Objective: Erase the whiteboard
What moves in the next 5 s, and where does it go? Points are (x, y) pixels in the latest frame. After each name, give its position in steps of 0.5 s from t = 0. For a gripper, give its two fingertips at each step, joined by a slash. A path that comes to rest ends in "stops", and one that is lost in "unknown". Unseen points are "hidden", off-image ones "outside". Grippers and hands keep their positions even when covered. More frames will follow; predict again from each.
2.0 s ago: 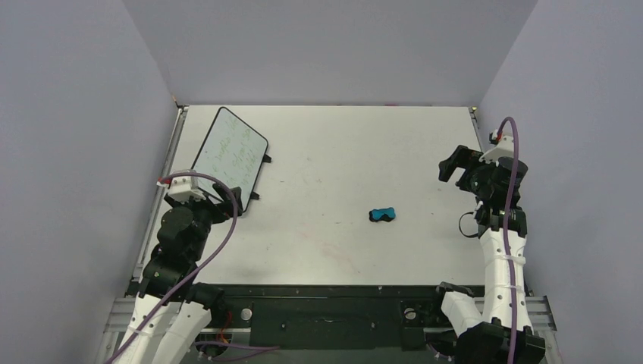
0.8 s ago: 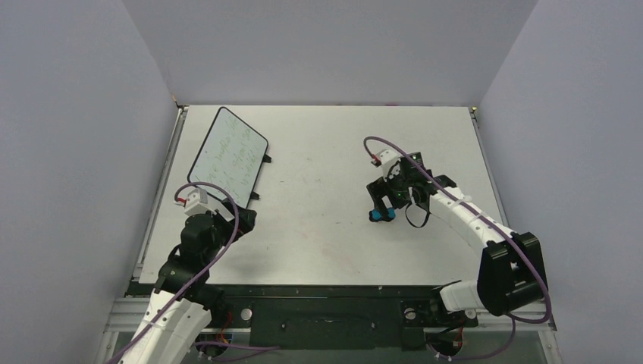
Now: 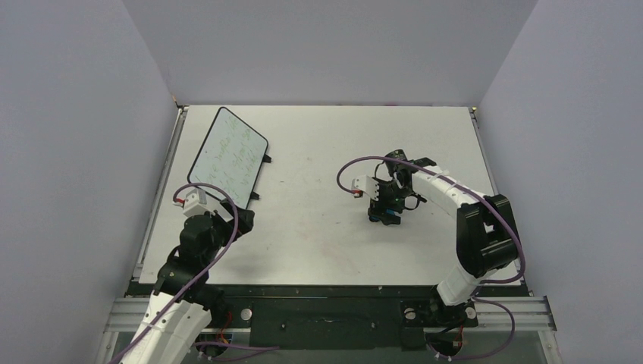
black-framed whiteboard: (230, 160) (230, 160) (230, 160) (230, 160) (230, 160) (230, 160) (229, 159) (230, 125) (299, 135) (363, 202) (382, 212)
blue eraser: (382, 214) (382, 214) (381, 214) (370, 196) (373, 200) (373, 201) (373, 202) (376, 202) (390, 194) (387, 205) (372, 194)
robot's left gripper: (228, 225)/(252, 212) (227, 224)/(250, 211) (221, 217)/(244, 206) (190, 191)/(209, 170) (206, 209)/(218, 194) (216, 200)/(227, 191) (226, 196)/(229, 193) (222, 170)/(223, 170) (263, 159)/(264, 159) (332, 220)/(333, 220) (350, 233)/(351, 233)
robot's right gripper: (384, 223)/(385, 203) (381, 218)/(381, 205) (380, 215)/(380, 212) (369, 197)/(370, 193) (370, 202)/(371, 199) (369, 204)/(371, 201) (369, 205)/(371, 201) (372, 205)/(374, 201) (385, 198)/(387, 194) (393, 206)/(394, 200) (372, 203)/(374, 198)

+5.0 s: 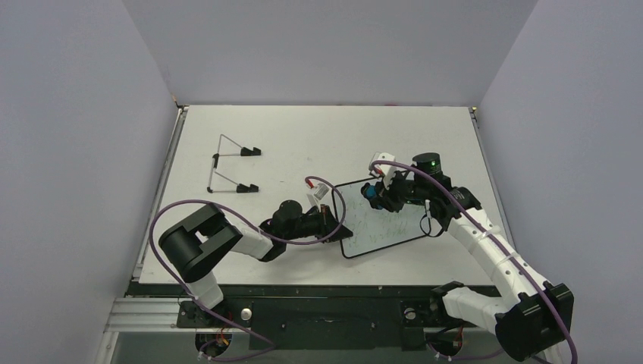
blue eraser: (372, 194) (359, 194) (353, 195) (356, 198) (358, 202) (358, 204) (359, 200) (359, 204) stops
robot's right gripper: (370, 199)/(372, 194) (354, 194)/(357, 191) (351, 197)/(355, 194) (354, 203)/(357, 199) (357, 201)/(360, 197) (352, 201)/(355, 197) (356, 198)/(360, 194) (354, 202)/(357, 197) (357, 202)/(360, 197) (357, 204)/(359, 199) (357, 208)/(360, 203)

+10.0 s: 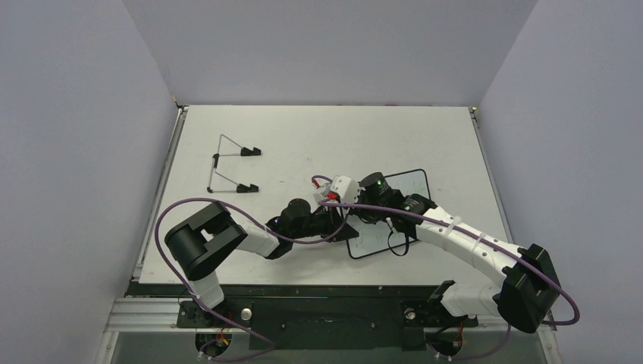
blue eraser: (363, 212) (363, 210) (364, 207) (370, 200) (371, 202) (372, 203) (374, 204) (376, 204) (380, 203) (386, 199) (379, 205)
robot's right gripper: (361, 208)/(364, 203) (363, 208)/(365, 203) (366, 204)/(368, 199) (369, 200)/(372, 195) (365, 208)/(368, 203) (369, 206)/(372, 201) (374, 203)/(377, 198) (374, 206)/(376, 201) (376, 212)/(378, 207) (384, 199)/(387, 194) (376, 210)/(379, 205)

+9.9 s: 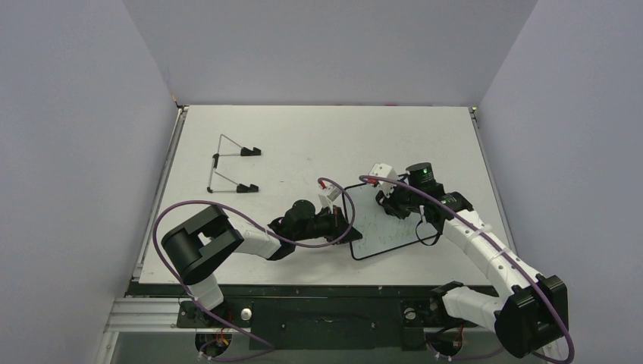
robot's right gripper: (386, 205)/(389, 201) (391, 206)/(394, 202) (388, 202)/(392, 197) (390, 213)/(391, 208) (393, 203)/(397, 199) (390, 214)/(392, 209) (389, 197)/(392, 193) (375, 198)/(378, 194) (381, 205)/(384, 201) (395, 201)/(398, 196) (397, 204)/(400, 200)

